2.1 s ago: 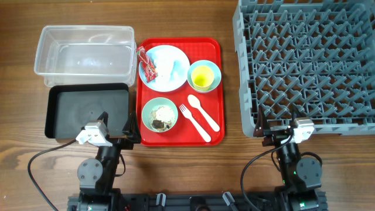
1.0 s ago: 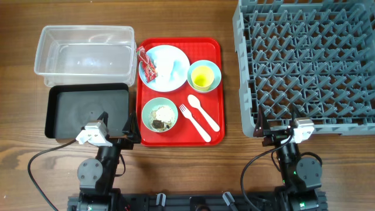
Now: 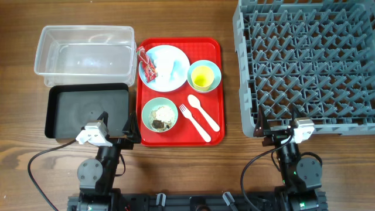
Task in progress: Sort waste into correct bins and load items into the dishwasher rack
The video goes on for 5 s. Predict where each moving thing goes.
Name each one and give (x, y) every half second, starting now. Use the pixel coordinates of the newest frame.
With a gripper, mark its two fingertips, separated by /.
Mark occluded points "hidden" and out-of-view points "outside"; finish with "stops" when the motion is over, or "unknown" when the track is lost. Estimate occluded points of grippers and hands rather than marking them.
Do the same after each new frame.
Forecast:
yellow cup: (203, 77) (203, 77) (203, 77) (203, 77) (203, 77) (203, 77) (204, 78) (206, 75) (207, 71) (208, 67) (242, 73)
robot's left gripper: (106, 112)/(133, 112) (106, 105)/(133, 109) (101, 90)/(129, 88) (123, 64)/(149, 56) (171, 60)/(198, 59) (186, 74)/(197, 74) (194, 77)/(194, 77) (181, 57)/(181, 57) (191, 61)/(191, 60) (197, 64)/(197, 64) (196, 63)/(198, 61)
robot's right gripper: (260, 108)/(291, 106) (251, 112)/(279, 106) (253, 104)/(283, 96) (237, 85)/(263, 83) (244, 91)/(272, 95) (245, 91)/(273, 96) (245, 91)/(273, 96) (244, 83)/(271, 87) (224, 74)/(239, 57) (215, 81)/(219, 69) (222, 81)/(227, 71)

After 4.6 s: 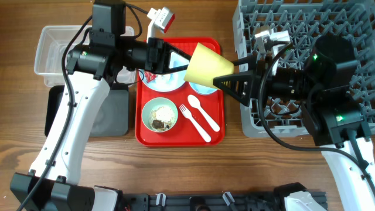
yellow cup: (208, 66) (247, 74) (273, 90) (280, 111) (265, 115) stops
robot's left gripper: (197, 64)/(197, 64) (195, 63)/(198, 60) (184, 63)/(195, 57) (183, 69)/(200, 64) (180, 71)/(199, 66) (151, 69)/(176, 66) (154, 62)/(176, 60) (167, 67)/(168, 67) (128, 31)/(128, 31) (107, 47)/(130, 38) (150, 70)/(167, 68)
robot's right gripper: (215, 81)/(219, 69) (230, 78)/(237, 71) (284, 108)/(301, 117) (274, 109)/(291, 117) (261, 103)/(287, 111) (259, 72)/(285, 76) (256, 81)/(280, 85) (255, 83)/(279, 87) stops

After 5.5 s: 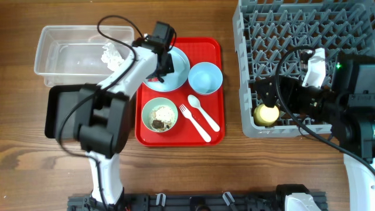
red wrapper: (153, 67) (117, 63) (94, 59) stops
green bowl: (159, 115) (159, 115) (159, 115) (159, 115) (159, 115) (154, 112) (131, 107) (108, 100) (109, 96) (112, 94) (115, 95)
rice and food scraps: (161, 118) (161, 118) (161, 118) (161, 118) (161, 118) (156, 115) (132, 109) (102, 107) (103, 113) (107, 117) (107, 116)
robot's left gripper: (160, 70)/(160, 70) (118, 39)/(120, 39) (131, 68)/(147, 63) (174, 111)/(184, 110) (175, 121)/(180, 121) (173, 122)/(173, 122) (144, 100)/(144, 100) (103, 88)/(103, 88) (109, 92)/(109, 92) (104, 87)/(104, 87) (101, 87)/(101, 87)

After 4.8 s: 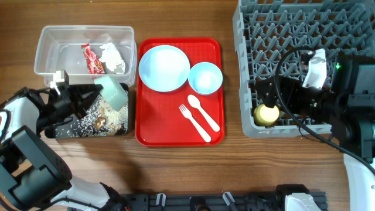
green bowl: (112, 93) (120, 99) (154, 116) (156, 122) stops
robot's left gripper: (102, 87)/(102, 87) (111, 92)/(111, 92) (162, 110)/(162, 110) (163, 119)/(177, 117) (147, 99)/(179, 94) (116, 94)/(153, 89) (62, 69)/(107, 65) (83, 97)/(121, 101) (102, 105)/(134, 110) (110, 111)/(139, 115) (109, 111)/(139, 115)
robot's right gripper: (256, 85)/(282, 90) (256, 83)/(282, 88) (256, 81)/(283, 85) (255, 79)/(282, 84) (251, 76)/(277, 83) (246, 74)/(271, 83) (244, 75)/(268, 85) (244, 75)/(268, 84) (244, 70)/(268, 80) (244, 66)/(268, 75) (238, 60)/(258, 72)

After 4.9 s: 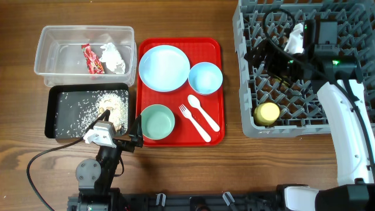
white plastic spoon: (203, 113) (203, 113) (203, 113) (203, 114) (228, 97) (264, 69) hidden (251, 96) (251, 96) hidden hidden
robot's right gripper: (245, 56)/(265, 70) (195, 108)/(221, 101) (198, 114)/(212, 107) (205, 115)/(206, 114) (216, 95)/(217, 95) (263, 65)/(265, 65) (233, 83)/(250, 79) (189, 124)/(202, 114) (198, 128)/(202, 125) (202, 116)/(204, 114) (266, 72)/(269, 72)

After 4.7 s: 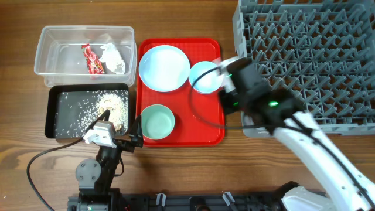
green bowl: (156, 122) (156, 122) (156, 122) (156, 122) (159, 124) (208, 88) (267, 63) (286, 63) (281, 65) (269, 71) (260, 77)
robot's right gripper: (224, 92)/(227, 91) (260, 78)/(263, 78) (208, 94)/(224, 89) (171, 121)/(180, 119) (176, 122)/(177, 122) (220, 89)/(220, 89) (303, 63)/(303, 63) (293, 66)/(293, 66) (293, 66)/(294, 66) (253, 83)/(262, 79) (199, 91)/(210, 88)

